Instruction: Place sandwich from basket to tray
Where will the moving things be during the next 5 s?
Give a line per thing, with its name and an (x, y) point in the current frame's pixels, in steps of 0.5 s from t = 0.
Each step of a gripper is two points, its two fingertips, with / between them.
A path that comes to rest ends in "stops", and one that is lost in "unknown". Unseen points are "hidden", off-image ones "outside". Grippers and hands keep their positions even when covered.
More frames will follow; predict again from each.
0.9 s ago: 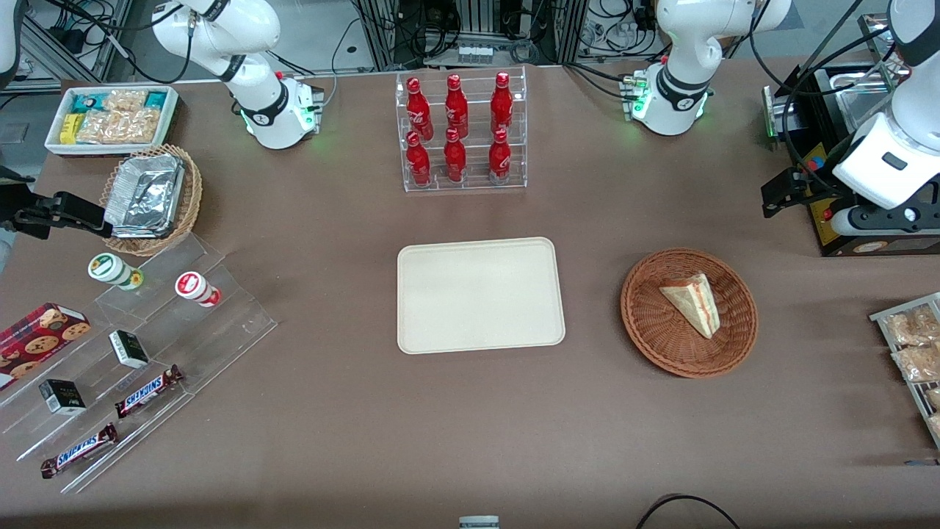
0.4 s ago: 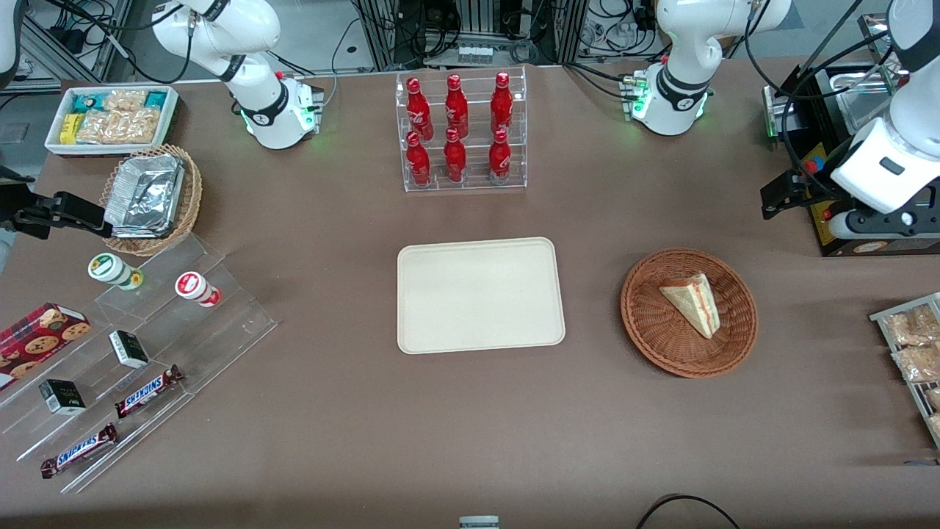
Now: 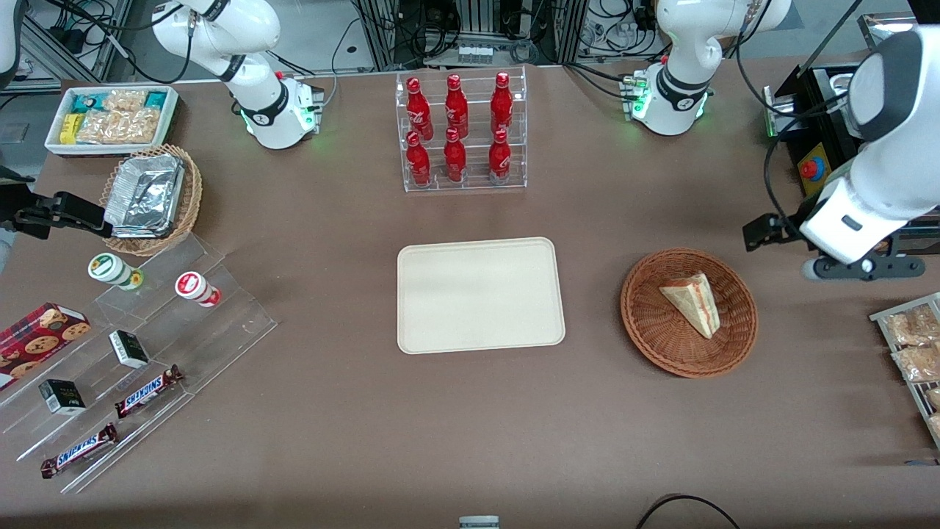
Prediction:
triangular sandwich: (693, 303) (693, 303) (693, 303) (693, 303) (693, 305) (694, 308) (704, 303) (646, 297) (585, 295) (530, 295) (487, 296)
gripper: (749, 248)/(805, 246) (721, 287)/(764, 273) (703, 294)/(737, 273) (691, 298)/(722, 277) (681, 303)/(711, 283) (684, 302)/(698, 293) (705, 292)/(712, 288) (646, 282)/(654, 278) (547, 271)/(556, 269) (500, 276)/(508, 274) (482, 277)/(489, 276)

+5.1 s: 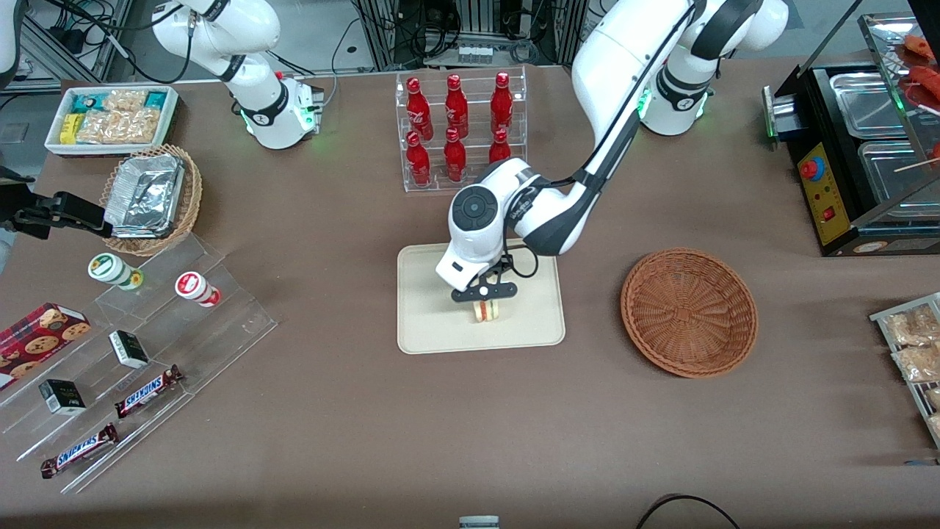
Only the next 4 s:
gripper: (479, 278)/(486, 277) (476, 273)/(483, 273) (468, 277)/(491, 275) (468, 271)/(510, 261) (536, 257)/(582, 239) (652, 242)/(704, 229) (742, 226)/(800, 223) (755, 222)/(813, 223) (757, 224)/(817, 226)

